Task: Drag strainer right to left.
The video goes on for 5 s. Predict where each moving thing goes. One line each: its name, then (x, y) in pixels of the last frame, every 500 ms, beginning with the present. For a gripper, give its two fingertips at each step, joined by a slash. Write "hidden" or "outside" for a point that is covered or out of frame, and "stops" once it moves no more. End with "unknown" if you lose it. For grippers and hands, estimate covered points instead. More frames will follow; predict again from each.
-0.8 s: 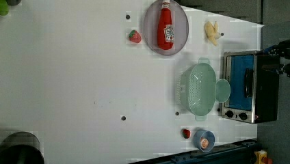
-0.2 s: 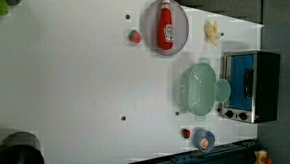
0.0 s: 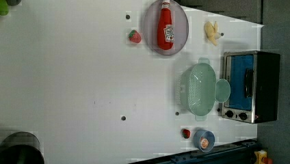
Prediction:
green oval strainer: (198, 89) (198, 89) (198, 89) (197, 91) (192, 98) (186, 102) (179, 101) (168, 101) (151, 101) (140, 103) (130, 105)
black two-finger gripper: outside outside (192, 82)/(196, 100) (184, 71)/(187, 91) (174, 77)/(180, 97) (165, 81)/(172, 102) (156, 83)/(164, 104) (145, 82)/(154, 104) (131, 76)/(137, 98) (119, 76)/(125, 99) (107, 77)/(112, 101)

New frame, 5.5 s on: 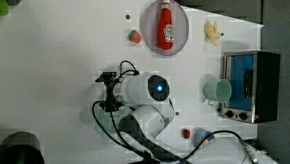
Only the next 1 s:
black two-finger gripper: (95, 81)/(100, 105) (96, 82)/(101, 105) (119, 76)/(128, 98)

